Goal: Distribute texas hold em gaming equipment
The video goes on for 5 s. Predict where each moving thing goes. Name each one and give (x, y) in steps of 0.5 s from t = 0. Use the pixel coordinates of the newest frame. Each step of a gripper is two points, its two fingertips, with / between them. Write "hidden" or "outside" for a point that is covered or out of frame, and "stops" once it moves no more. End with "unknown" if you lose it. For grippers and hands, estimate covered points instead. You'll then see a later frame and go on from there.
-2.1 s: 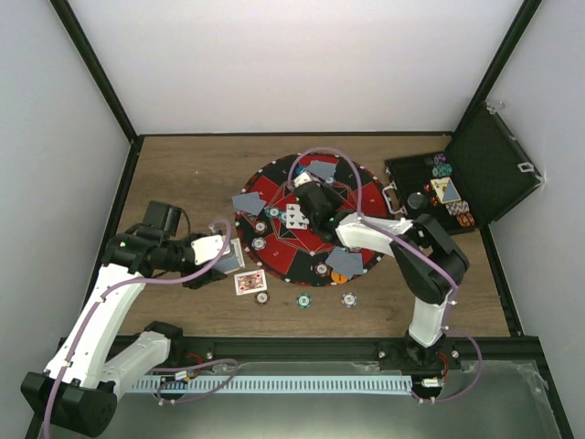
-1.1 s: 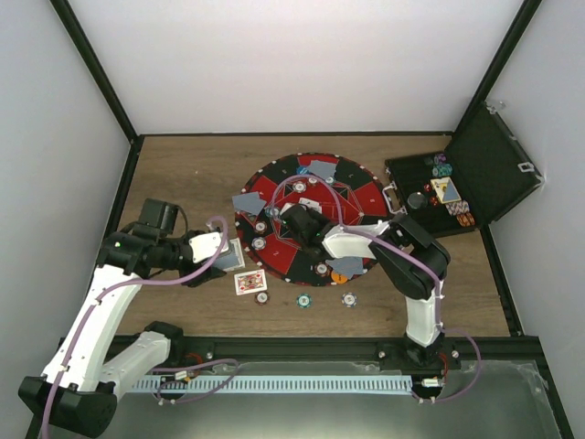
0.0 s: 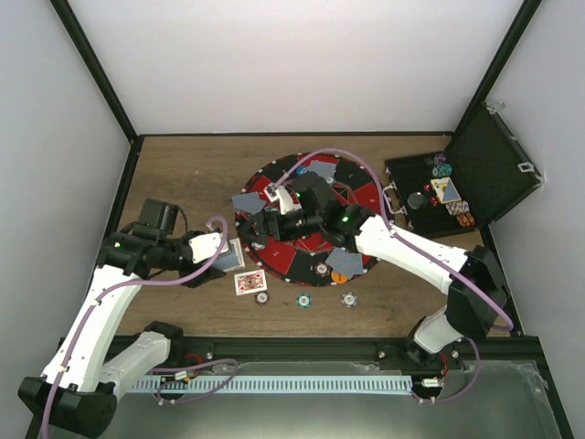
robot's right gripper: (239, 234)/(261, 232) (224, 257)/(245, 257) (221, 260)/(243, 260) (218, 266)/(241, 265) (217, 265)/(241, 265) (215, 266)/(238, 266) (209, 265)/(228, 267) (204, 267)/(221, 268) (213, 263)/(227, 264) (219, 261)/(231, 262) (223, 259)/(232, 260)

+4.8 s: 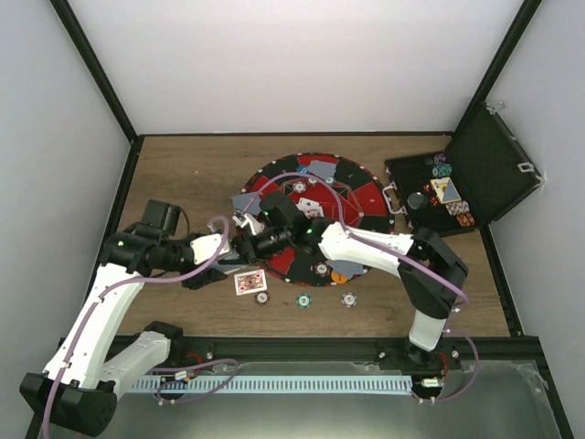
blue-backed playing card: (229, 260) (236, 259) (243, 258) (249, 257) (259, 253) (308, 207) (306, 211) hidden hidden (306, 211) hidden
robot's right gripper: (220, 260)/(230, 261) (226, 259)/(235, 260) (229, 258)/(238, 259) (237, 255)/(240, 255) (255, 248)/(255, 248) (306, 201)/(307, 202) (326, 196)/(329, 196) (278, 201)/(300, 203) (228, 248)/(246, 248) (215, 259)/(231, 261) (229, 255)/(241, 257)

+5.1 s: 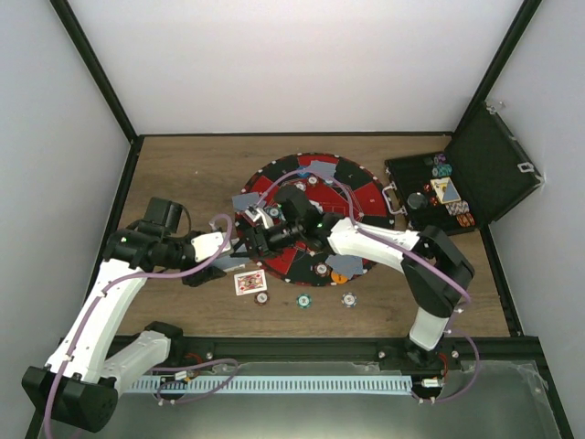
blue-backed card deck: (221, 260) (221, 260) (219, 261) (208, 266) (194, 272) (192, 274) stops
blue-backed playing card: (234, 256) (245, 246) (276, 223) (319, 203) (329, 211) stops
robot's left gripper: (219, 252)/(224, 273) (218, 252)/(223, 274) (218, 256)/(224, 277) (193, 257)/(202, 275) (189, 267)/(198, 283) (185, 264)/(198, 285) (181, 255)/(196, 283) (179, 217)/(204, 239) (172, 207)/(203, 215) (170, 207)/(202, 212) (175, 205)/(207, 210)
robot's right gripper: (232, 253)/(241, 255) (239, 251)/(240, 251) (277, 218)/(277, 218) (330, 199)/(330, 199) (328, 203)/(345, 210) (332, 187)/(359, 197) (338, 173)/(366, 182) (362, 199)/(394, 208) (391, 198)/(426, 209) (398, 212)/(431, 222) (404, 200)/(437, 210)

